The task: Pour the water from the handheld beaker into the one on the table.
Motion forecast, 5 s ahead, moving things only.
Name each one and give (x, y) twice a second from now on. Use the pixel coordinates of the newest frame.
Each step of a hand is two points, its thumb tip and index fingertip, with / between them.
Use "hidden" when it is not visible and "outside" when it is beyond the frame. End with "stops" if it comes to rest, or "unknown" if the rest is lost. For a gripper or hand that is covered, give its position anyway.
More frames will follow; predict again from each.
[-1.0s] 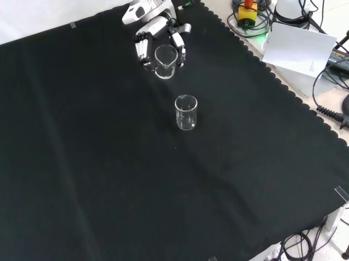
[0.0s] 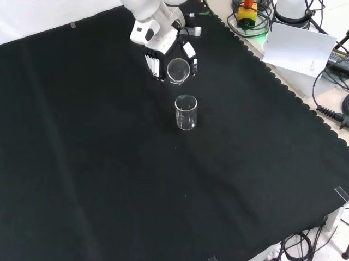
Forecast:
clear glass beaker: (178, 71) (180, 77) (183, 81) (183, 79) (184, 78) (185, 79) (186, 79) stops
five-fingered robot hand: (194, 74)/(163, 82) (196, 78)/(166, 88) (199, 80)/(169, 93) (200, 77)/(169, 91) (201, 77)/(170, 92) (202, 77)/(172, 93) (203, 78)/(173, 93) (203, 80)/(173, 95) stops

